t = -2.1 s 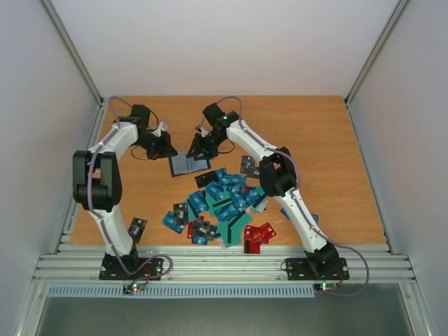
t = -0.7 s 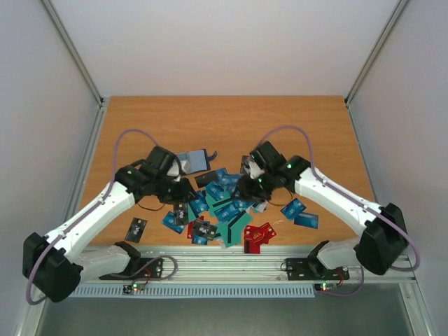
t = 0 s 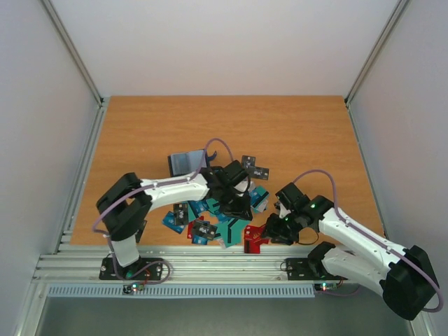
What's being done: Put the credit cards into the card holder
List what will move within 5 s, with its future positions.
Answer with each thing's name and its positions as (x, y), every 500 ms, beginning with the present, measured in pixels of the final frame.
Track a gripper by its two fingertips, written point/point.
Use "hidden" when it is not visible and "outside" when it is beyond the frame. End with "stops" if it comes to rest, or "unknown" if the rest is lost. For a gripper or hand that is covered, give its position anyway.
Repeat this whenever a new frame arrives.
red card with black stripe: (252, 243) (252, 243) (252, 243) (252, 243) (250, 243) (248, 243) (248, 241) (250, 232) (254, 220) (257, 202) (250, 176)
red VIP card: (255, 233) (255, 233) (255, 233) (255, 233) (255, 234) (254, 234) (254, 232) (255, 224) (258, 213) (261, 196) (254, 169)
red credit card: (265, 233) (265, 233) hidden hidden hidden hidden hidden (258, 219) (261, 208) (264, 191) (259, 166)
robot's left gripper: (249, 220)/(253, 221) (251, 226)/(254, 227) (249, 230)/(252, 231) (250, 231)/(252, 231) (250, 232)/(252, 232) (251, 232)/(252, 232) (250, 232)/(251, 232) (248, 219)/(251, 220) (227, 191)/(241, 194) (207, 180)/(229, 185) (224, 186)/(234, 180)
robot's right gripper: (261, 240)/(270, 240) (257, 243)/(265, 244) (257, 245)/(266, 246) (253, 248)/(262, 249) (248, 251)/(256, 252) (248, 251)/(252, 251) (250, 250)/(251, 250) (251, 240)/(252, 240) (255, 227)/(255, 227) (257, 210)/(257, 210) (246, 184)/(246, 184)

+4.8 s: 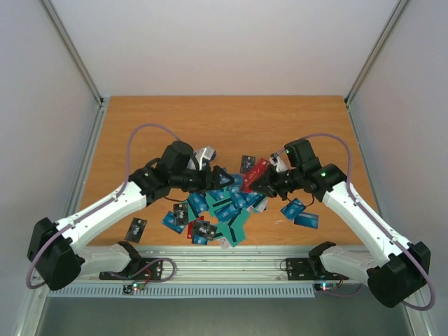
red card with black stripe: (252, 179) (246, 169) (241, 163) (232, 176) (226, 188) (232, 190) (233, 193) (231, 198) stops
red VIP card: (256, 172) (250, 162) (243, 156) (235, 170) (228, 182) (234, 182) (236, 184) (234, 188) (233, 191) (241, 192) (249, 199)
red credit card: (260, 169) (256, 158) (252, 152) (242, 168) (234, 178) stops
robot's left gripper: (221, 185)/(234, 182) (233, 176)/(237, 170) (236, 167)/(236, 167) (230, 176)/(230, 176) (220, 190)/(220, 190) (232, 188)/(232, 188) (232, 191)/(232, 191) (227, 198)/(227, 198) (225, 202)/(225, 202) (226, 202)/(227, 201) (224, 206)/(224, 206)
robot's right gripper: (249, 189)/(249, 189) (242, 176)/(242, 176) (241, 173)/(241, 173) (245, 186)/(253, 189) (246, 196)/(257, 200) (241, 190)/(252, 194) (243, 190)/(249, 193) (246, 193)/(247, 193) (244, 194)/(244, 194) (249, 191)/(249, 191) (253, 191)/(262, 197)

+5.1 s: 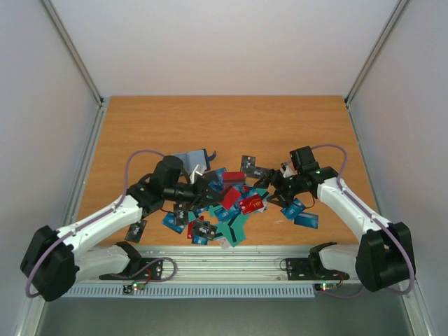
red card with black stripe: (230, 198) (224, 174) (230, 162) (228, 160) (216, 151) (207, 137) (204, 136) (193, 144) (180, 158) stops
robot's left gripper: (224, 200)/(224, 200) (220, 180)/(220, 180) (225, 169)/(225, 169) (224, 173)/(228, 165) (195, 159)/(200, 149) (204, 142)/(204, 139) (202, 135)/(202, 135) (189, 142)/(189, 142) (177, 158)/(177, 158) stops
robot's right gripper: (253, 190)/(266, 197) (244, 171)/(251, 177) (230, 163)/(232, 165) (229, 160)/(229, 160) (217, 150)/(217, 150) (208, 136)/(208, 136) (207, 134)/(207, 134) (205, 129)/(209, 130) (206, 156)/(212, 156) (202, 156)/(206, 155) (203, 158)/(204, 158)

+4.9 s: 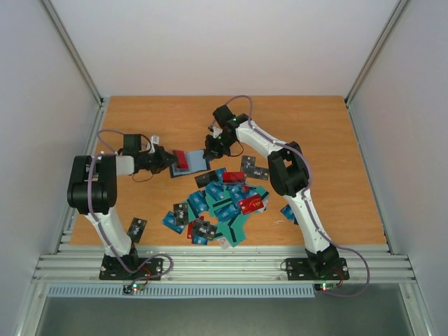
red card with black stripe: (181, 160) (182, 157) (183, 156) (186, 158) (188, 159) (189, 160) (192, 160) (196, 161) stops
robot's left gripper: (178, 158)/(178, 158) (180, 156)/(180, 156) (182, 155)/(182, 155) (183, 156)/(183, 156) (188, 160)/(188, 160) (189, 159)/(189, 159) (189, 162)/(189, 162) (194, 161)/(194, 161) (195, 162)/(198, 156) (188, 165)/(198, 154) (189, 164)/(199, 156)

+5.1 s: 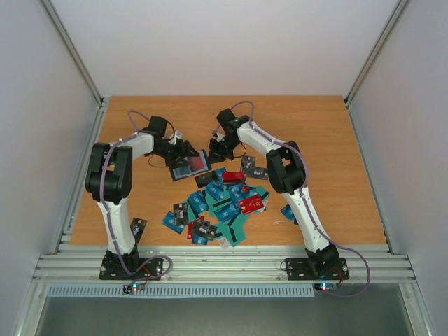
robot's left gripper: (191, 163)/(200, 156) (195, 161)/(204, 154) (183, 159)/(196, 152) (163, 170)/(178, 162) (168, 173)/(181, 165) (168, 171)/(181, 164) (176, 161)/(184, 157) (192, 164)/(197, 162) stops
robot's right gripper: (207, 163)/(207, 163) (207, 164)/(207, 164) (208, 163)/(208, 163) (206, 156)/(206, 156) (203, 154)/(206, 154) (203, 161)/(208, 161) stops

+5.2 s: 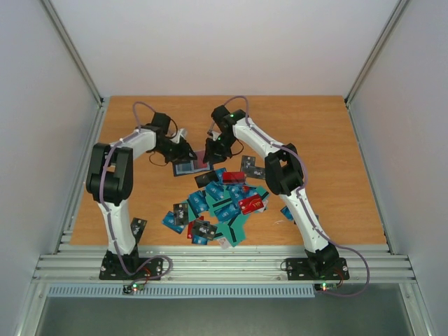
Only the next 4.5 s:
dark blue card holder: (193, 163) (193, 163) (192, 163) (192, 161) (194, 159) (199, 158) (200, 158) stops
robot's left gripper: (192, 161)/(198, 158) (168, 160)/(180, 153) (173, 166)/(184, 159) (174, 163)/(184, 157) (177, 160)/(187, 153) (188, 155)/(197, 149) (199, 150)/(208, 145) (207, 148)/(212, 144) (194, 142)/(201, 138) (174, 152)/(181, 148)
robot's right gripper: (203, 164)/(208, 163) (203, 161)/(208, 160) (205, 165)/(209, 165) (208, 166)/(208, 166) (208, 167)/(209, 167) (208, 167)/(208, 167) (207, 167)/(207, 167) (212, 167)/(213, 167) (228, 159)/(229, 159) (226, 159)/(230, 159)

